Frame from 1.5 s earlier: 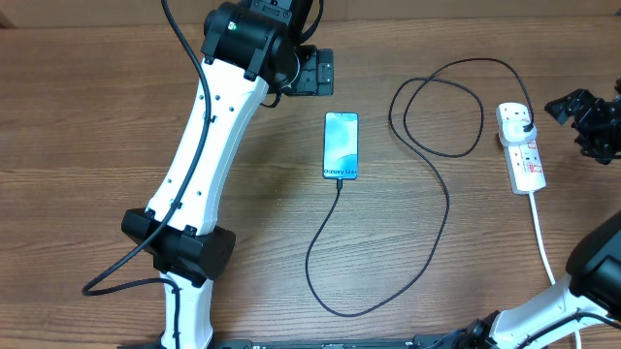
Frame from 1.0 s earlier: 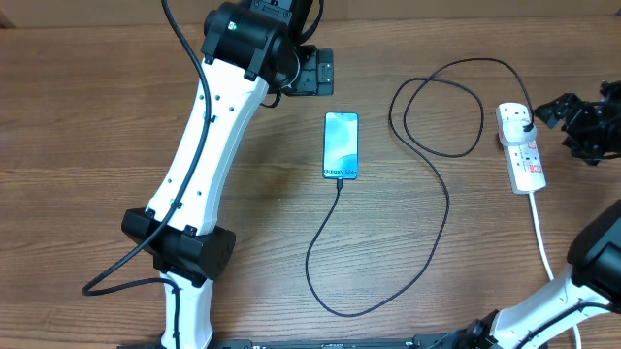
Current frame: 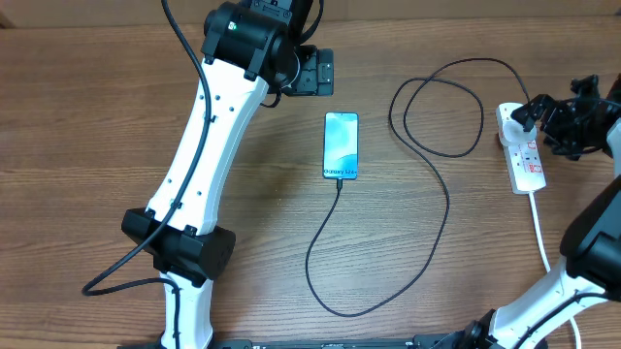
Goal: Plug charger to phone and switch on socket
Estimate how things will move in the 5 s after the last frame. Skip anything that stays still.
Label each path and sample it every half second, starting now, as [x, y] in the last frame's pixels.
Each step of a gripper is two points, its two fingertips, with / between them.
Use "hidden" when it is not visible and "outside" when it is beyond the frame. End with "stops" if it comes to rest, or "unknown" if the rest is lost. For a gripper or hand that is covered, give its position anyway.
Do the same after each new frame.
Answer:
robot's right gripper: [513, 116]/[543, 138] [511, 119]/[541, 141] [510, 119]/[540, 139] [504, 118]/[534, 138] [502, 121]/[531, 140] [501, 121]/[531, 141] [502, 123]/[531, 143] [499, 122]/[529, 142] [497, 124]/[528, 143] [496, 123]/[527, 143] [498, 127]/[531, 151]

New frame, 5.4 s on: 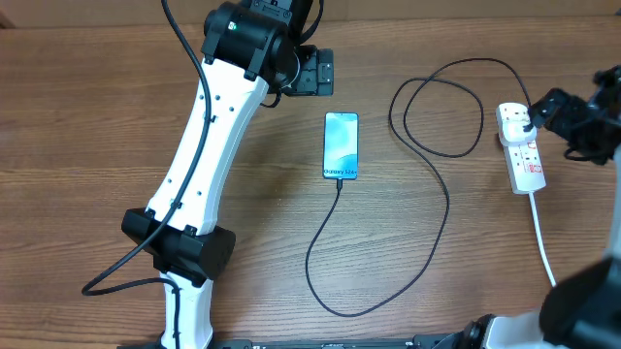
robot's left gripper: [268, 85]/[322, 82] [268, 85]/[322, 82] [268, 85]/[322, 82] [268, 85]/[322, 82] [258, 80]/[313, 79] [249, 70]/[306, 67] [227, 104]/[284, 102] [216, 128]/[272, 131] [194, 155]/[249, 164] [180, 181]/[235, 189] [165, 190]/[221, 196]
robot's right gripper: [531, 112]/[573, 138] [540, 107]/[584, 133] stops

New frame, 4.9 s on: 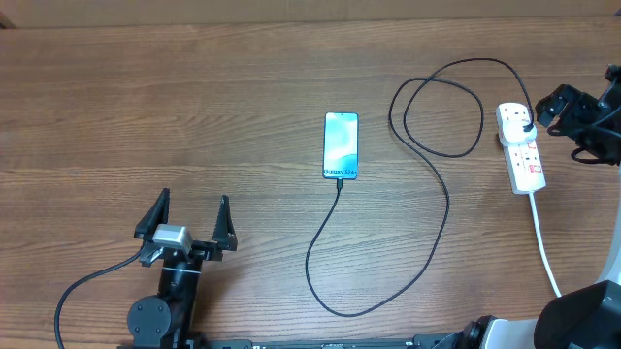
robot's left gripper: [169, 190]/[224, 196] [168, 199]/[221, 203] [170, 202]/[223, 207] [167, 204]/[219, 206] stops
robot's right gripper: [540, 107]/[584, 133] [540, 107]/[584, 133] [540, 107]/[584, 133] [540, 107]/[584, 133] [540, 107]/[584, 133] [540, 107]/[584, 133] [540, 107]/[584, 133] [540, 107]/[584, 133] [535, 100]/[582, 123] [485, 125]/[532, 137] [475, 150]/[524, 155]

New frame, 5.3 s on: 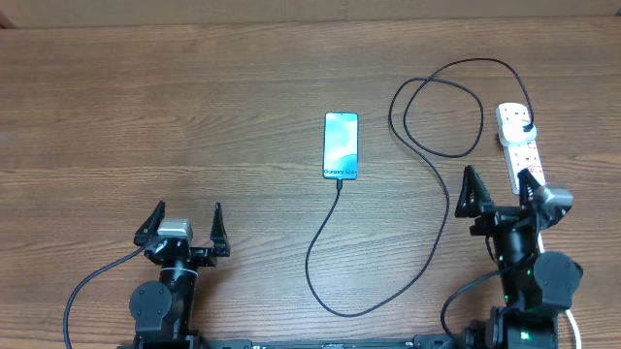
robot's right gripper: [471, 168]/[520, 171] [465, 177]/[512, 180] [460, 190]/[506, 192] [460, 193]/[506, 195] [460, 193]/[506, 195] [460, 193]/[506, 195] [450, 195]/[495, 194] stops

